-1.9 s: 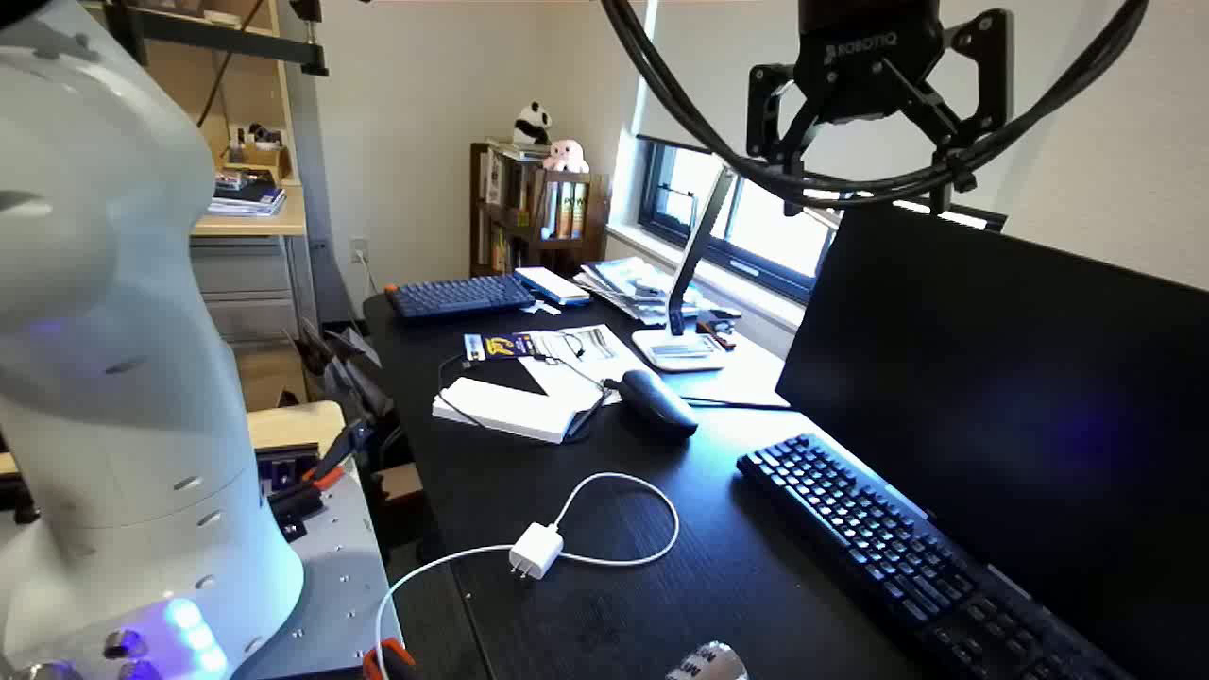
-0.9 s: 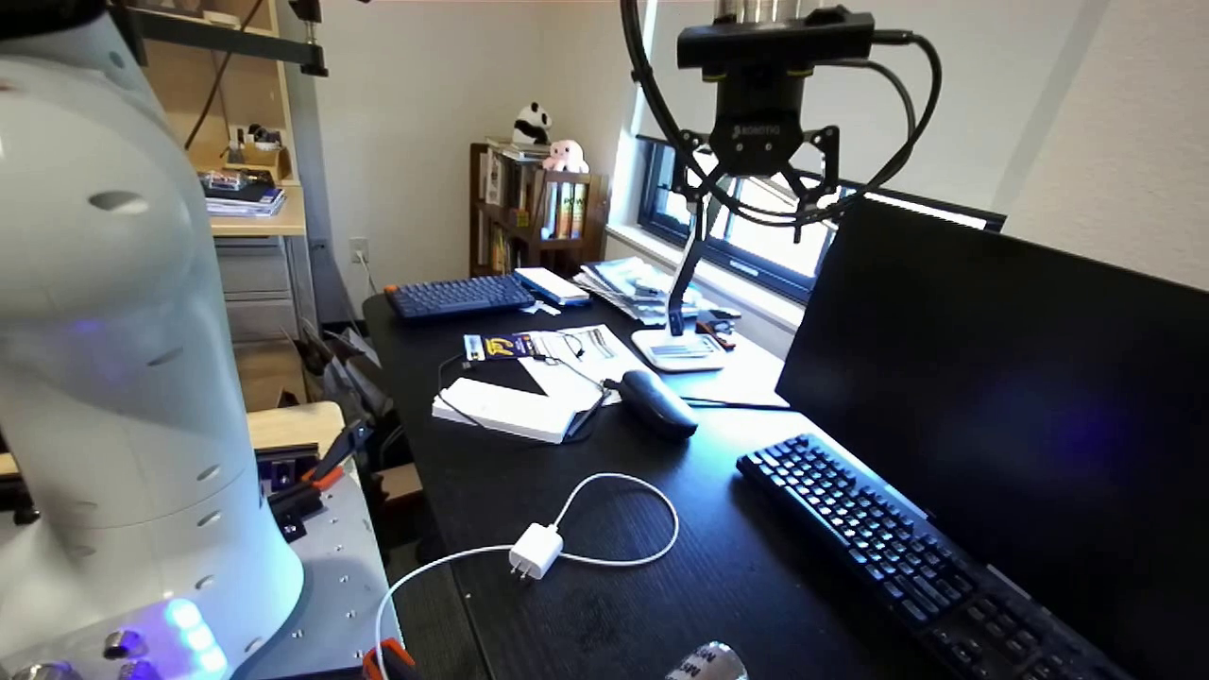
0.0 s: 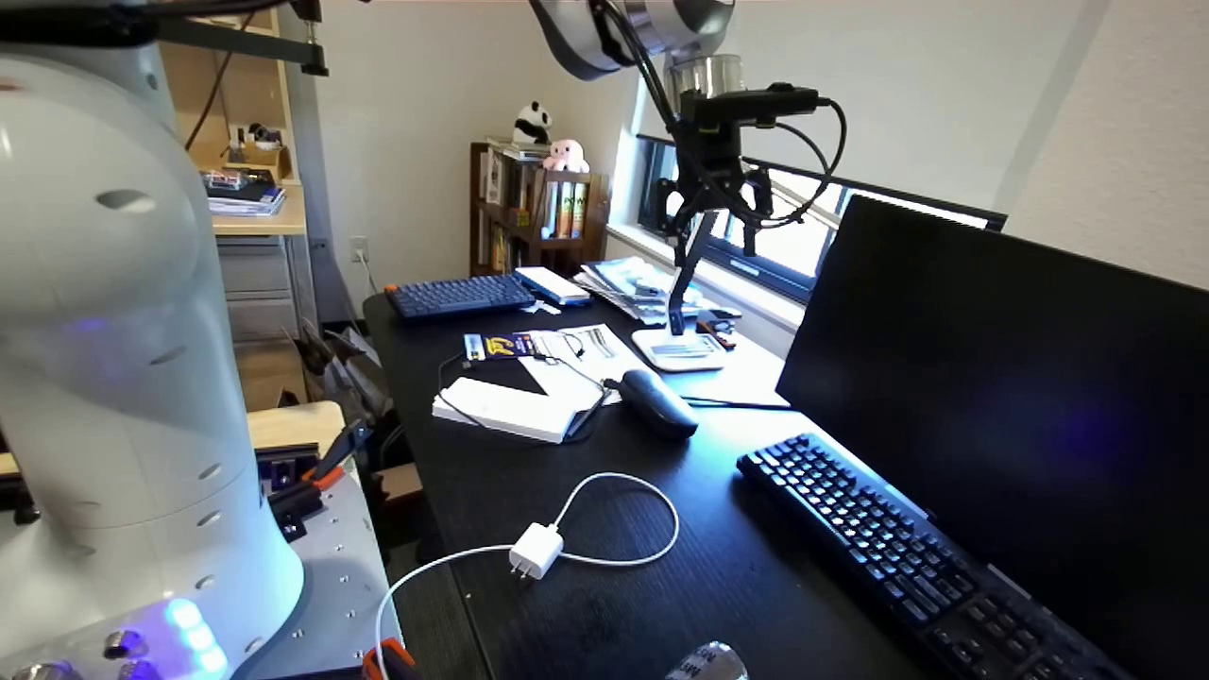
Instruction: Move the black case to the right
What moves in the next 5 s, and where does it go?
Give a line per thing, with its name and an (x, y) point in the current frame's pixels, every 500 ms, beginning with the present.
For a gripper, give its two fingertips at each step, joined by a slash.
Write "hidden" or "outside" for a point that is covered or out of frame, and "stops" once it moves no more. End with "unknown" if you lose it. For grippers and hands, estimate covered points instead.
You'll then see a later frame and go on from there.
gripper: (748, 257)/(684, 268) (735, 260)/(674, 270) (721, 301)/(678, 309) (704, 334)/(669, 342) (712, 316)/(676, 324) (688, 360)/(654, 370) (679, 395)/(646, 406) (679, 403)/(645, 417) (680, 393)/(645, 411) stops

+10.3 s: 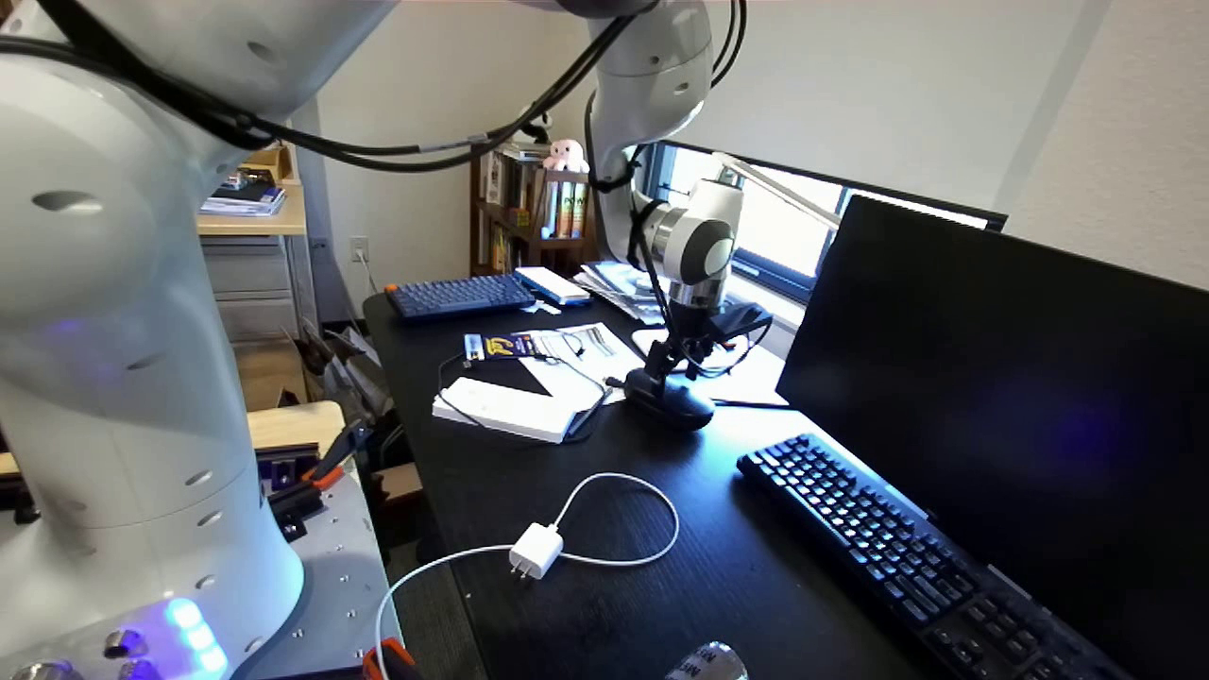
black case: (669, 399) (669, 399) (666, 400) (662, 402) (659, 404) (657, 396) (655, 389) (652, 382) (654, 382) (667, 399) (671, 425)
gripper: (689, 380)/(657, 395) (688, 380)/(657, 394) (686, 377)/(655, 391) (684, 385)/(652, 399) (673, 400)/(645, 411) (668, 407)/(646, 415) (672, 396)/(651, 406) (668, 373)/(643, 389) (666, 374)/(640, 391) (689, 393)/(649, 406) (708, 412)/(657, 431)

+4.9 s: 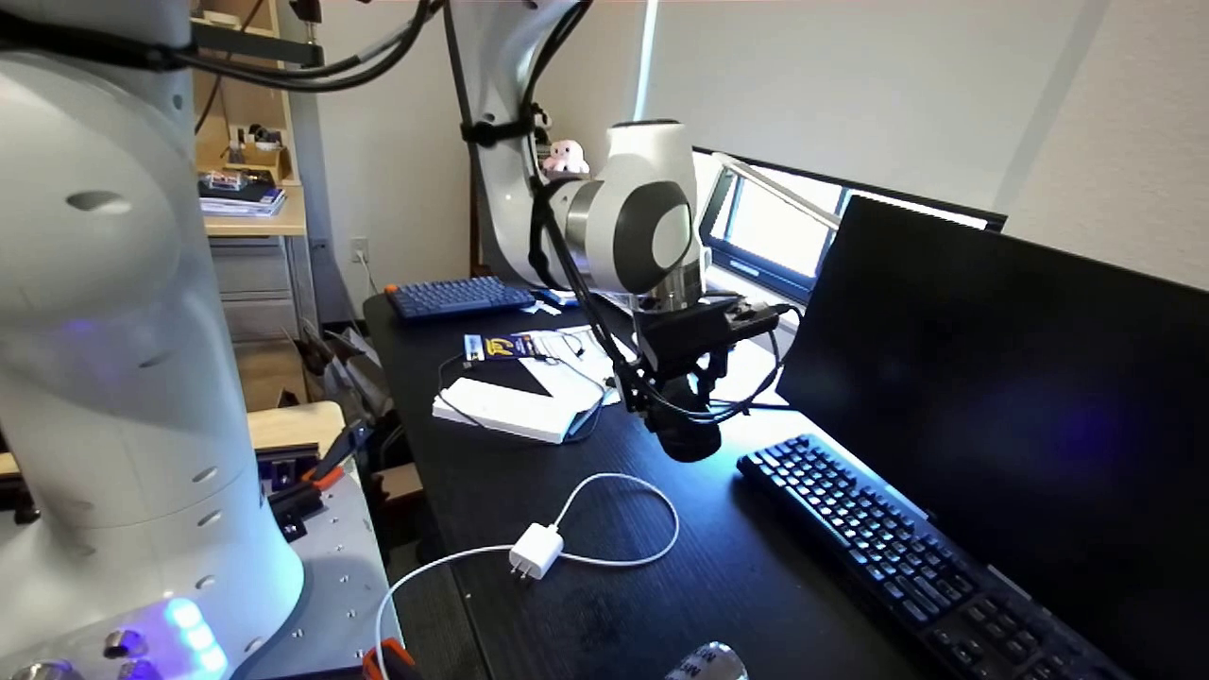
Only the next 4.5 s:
black case: (676, 421) (655, 436) (633, 451) (656, 469) (663, 489) (681, 518) (672, 531) (675, 543) stops
gripper: (701, 409)/(653, 427) (717, 407)/(663, 426) (658, 447)/(604, 443) (686, 476)/(630, 459) (690, 497)/(637, 470) (710, 535)/(662, 495) (697, 546)/(651, 504) (680, 570)/(641, 519) (705, 553)/(660, 491) (691, 483)/(636, 436)

